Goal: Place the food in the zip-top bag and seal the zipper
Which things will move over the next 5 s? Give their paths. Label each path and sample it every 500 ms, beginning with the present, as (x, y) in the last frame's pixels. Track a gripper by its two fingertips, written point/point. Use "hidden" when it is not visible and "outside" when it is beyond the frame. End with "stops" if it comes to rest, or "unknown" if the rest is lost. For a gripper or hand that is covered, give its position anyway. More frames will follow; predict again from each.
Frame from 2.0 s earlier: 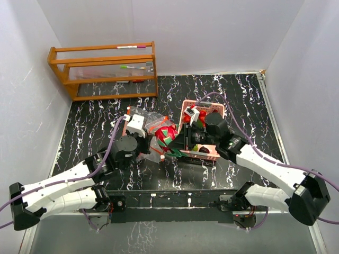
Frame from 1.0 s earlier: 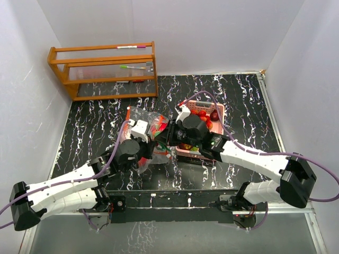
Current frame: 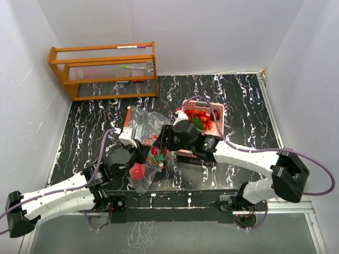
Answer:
clear zip-top bag with orange zipper: (146, 165) (142, 165) (136, 165) (134, 164) (131, 161) (129, 159) (127, 156) (130, 153) (142, 149) (149, 140) (152, 128)
pink and green dragon fruit: (157, 153) (152, 152) (145, 149) (144, 149) (142, 151) (140, 151) (139, 151) (139, 148) (143, 143) (147, 136) (151, 129)
bright red apple: (137, 172) (134, 172) (128, 171) (129, 169) (125, 164) hidden hidden hidden (151, 158) (154, 155) (158, 150)
robot's left gripper: (149, 145)/(150, 145) (140, 143)/(141, 143) (142, 142)/(143, 142) (143, 140)/(144, 140) (143, 141)/(144, 141) (141, 142)/(142, 142) (141, 141)/(141, 141) (141, 140)/(142, 140) (139, 140)/(140, 140) (135, 127)/(136, 127) (134, 112)/(135, 112)
robot's right gripper: (154, 144)/(163, 144) (165, 143)/(174, 144) (161, 155)/(170, 154) (151, 155)/(159, 155) (145, 163)/(153, 163) (141, 162)/(151, 162) (137, 162)/(147, 164) (140, 160)/(149, 163) (150, 151)/(151, 151) (151, 127)/(153, 127) (166, 119)/(168, 119)

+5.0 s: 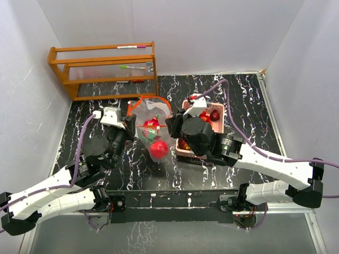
clear zip-top bag with orange zipper: (152, 127) (156, 139) (148, 138) (145, 145) (144, 145) stops
pink and green dragon fruit: (151, 129) (153, 142) (145, 139) (141, 145) stops
bright red apple: (158, 149) (155, 163) (141, 159) (135, 165) stops
dark red apple: (186, 142) hidden hidden (186, 142) (186, 142) (186, 142) (186, 142) (191, 137) (202, 137) (202, 135) (162, 129)
robot's left gripper: (133, 113)/(135, 113) (139, 127)/(140, 127) (136, 125)/(137, 125) (137, 139)/(138, 139) (136, 138)/(137, 138) stops
robot's right gripper: (167, 119)/(168, 119) (170, 135)/(172, 135) (164, 132)/(176, 131) (175, 132)/(196, 134) (181, 131)/(200, 133) (178, 141)/(197, 141) (178, 143)/(194, 143) (184, 137)/(199, 138) (200, 135)/(215, 139) (196, 133)/(211, 136) (157, 132)/(171, 128)

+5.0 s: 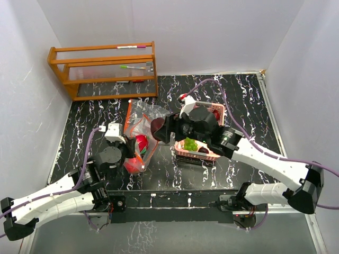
clear zip-top bag with orange zipper: (141, 145) (142, 145) (142, 146) (143, 147) (146, 147) (153, 144) (164, 139) (169, 135) (168, 131) (165, 132) (158, 141)
clear zip-top bag with orange zipper: (149, 122) (149, 122) (149, 122) (149, 122) (149, 122) (150, 121) (150, 119) (149, 117) (147, 116) stops
pink and green dragon fruit: (139, 145) (139, 145) (139, 145) (140, 144) (142, 144) (152, 143) (169, 141) (176, 138) (173, 134) (168, 136) (160, 150)
bright red apple: (132, 165) (133, 165) (134, 165) (135, 165) (137, 166) (149, 164) (168, 159) (177, 155) (177, 150) (169, 150) (148, 157)
dark red apple: (159, 129) (151, 135) (148, 146) (147, 151) (149, 151) (157, 149) (167, 145) (173, 142) (172, 141) (167, 142) (153, 149)
pink plastic basket: (200, 130) (200, 130) (200, 130) (200, 130) (200, 130) (204, 130) (210, 129) (213, 128) stops
green grape bunch: (190, 140) (190, 140) (190, 140) (190, 140) (190, 140) (194, 141) (202, 143) (206, 143) stops
robot's left gripper: (134, 137)/(135, 137) (134, 137)/(135, 137) (133, 137)/(134, 137) (136, 137)/(137, 137) (139, 136)/(140, 136) (144, 132)/(146, 132) (138, 130)/(157, 139) (145, 145)/(161, 152) (153, 145)/(165, 148) (163, 145)/(165, 146) (144, 136)/(145, 136)
robot's right gripper: (156, 132)/(169, 128) (141, 133)/(154, 128) (137, 135)/(155, 129) (149, 125)/(168, 122) (154, 133)/(169, 129) (175, 119)/(176, 119) (182, 116)/(183, 116) (173, 106)/(174, 106) (174, 103)/(175, 104) (174, 103)/(175, 104) (177, 117)/(180, 118)

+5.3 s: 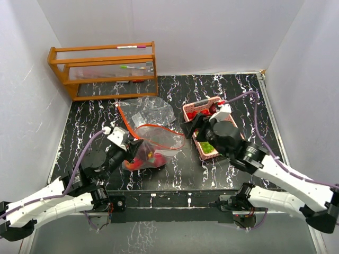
clear zip-top bag with orange zipper: (153, 148) (154, 152) (155, 157) (160, 167) (163, 171) (163, 172) (163, 173) (163, 172) (162, 171) (163, 173) (164, 174)
pink and green dragon fruit: (155, 159) (158, 160) (160, 160) (161, 176) (162, 183) (162, 183) (162, 182) (162, 180) (162, 179) (164, 180) (166, 181)
bright red apple: (133, 162) (139, 170) (145, 179) (138, 180) (136, 180) (135, 179) (138, 175) (141, 167) (143, 160) (145, 162) (147, 164)
dark red apple: (144, 153) (148, 161) (152, 168) (151, 172) (150, 174) (150, 174) (151, 171) (151, 167) (152, 164) (153, 165) (154, 166)
robot's left gripper: (142, 138)/(143, 139) (150, 150)/(152, 152) (151, 155)/(152, 157) (151, 158)/(152, 160) (152, 158)/(153, 160) (152, 157)/(153, 159) (152, 155)/(153, 157) (151, 155)/(152, 157) (145, 147)/(151, 159) (144, 144)/(151, 156) (144, 144)/(148, 153)
robot's right gripper: (181, 124)/(195, 124) (166, 144)/(177, 129) (156, 148)/(160, 125) (158, 156)/(155, 132) (156, 162)/(151, 141) (154, 167)/(149, 150) (150, 166)/(152, 152) (155, 155)/(156, 152) (157, 152)/(157, 151) (157, 156)/(158, 154) (159, 157)/(159, 156)

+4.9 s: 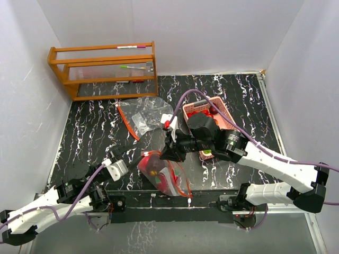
clear zip-top bag with orange zipper: (164, 174) (164, 174) (165, 175) (165, 175) (162, 171) (160, 170) (160, 170) (161, 169) (162, 168) stops
pink and green dragon fruit: (166, 181) (166, 181) (165, 183) (162, 182) (154, 178) (154, 178) (154, 178) (156, 178) (160, 178) stops
bright red apple: (147, 164) (146, 165) (144, 167) (140, 167) (134, 163) (131, 164) (131, 164) (133, 166) (136, 171) (136, 171) (134, 168)
robot's left gripper: (143, 143)/(148, 153) (149, 150)/(150, 153) (151, 152)/(152, 153) (151, 149)/(151, 151) (158, 148)/(158, 149) (156, 148)/(156, 150) (155, 148)/(156, 150) (155, 149)/(155, 150) (155, 149)/(155, 150) (154, 149)/(155, 150) (150, 148)/(151, 149)
robot's right gripper: (159, 157)/(159, 156) (159, 158)/(160, 156) (160, 158)/(161, 155) (161, 157)/(163, 139) (153, 155)/(153, 140) (154, 153)/(155, 138) (152, 152)/(152, 143) (152, 152)/(153, 143) (153, 152)/(153, 145) (153, 150)/(153, 147) (161, 151)/(162, 149)

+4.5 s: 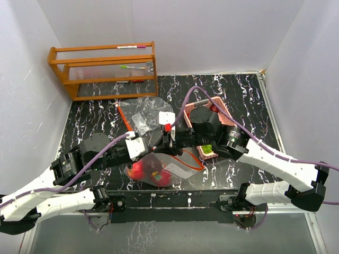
clear zip-top bag with orange zipper: (162, 168) (160, 166) (156, 158) (146, 148) (139, 137) (146, 129) (151, 112) (87, 113) (71, 124) stops
pink and green dragon fruit: (160, 178) (159, 177) (154, 170) (144, 160) (136, 150) (142, 142) (158, 124) (87, 122) (65, 129) stops
bright red apple: (136, 171) (134, 168) (130, 157) (120, 146) (112, 138) hidden (142, 127) (89, 136) (72, 144) stops
dark red apple: (151, 165) (149, 162) (143, 153) (133, 142) (123, 132) (130, 128) (142, 116) hidden hidden (80, 130) (80, 130)
robot's left gripper: (154, 149)/(155, 150) (150, 147)/(150, 149) (140, 133)/(141, 134) (126, 119)/(127, 120) (115, 109)/(116, 110) (120, 107)/(121, 107) (133, 92)/(135, 92) (95, 92)/(101, 91) (97, 100)/(117, 94) (122, 124)/(132, 116) (124, 129)/(132, 121)
robot's right gripper: (153, 150)/(153, 147) (162, 151)/(162, 149) (171, 149)/(172, 147) (175, 148)/(176, 145) (177, 148)/(179, 145) (176, 140)/(193, 128) (174, 137)/(191, 127) (171, 140)/(189, 130) (171, 141)/(188, 131) (171, 143)/(188, 134) (173, 143)/(190, 135)

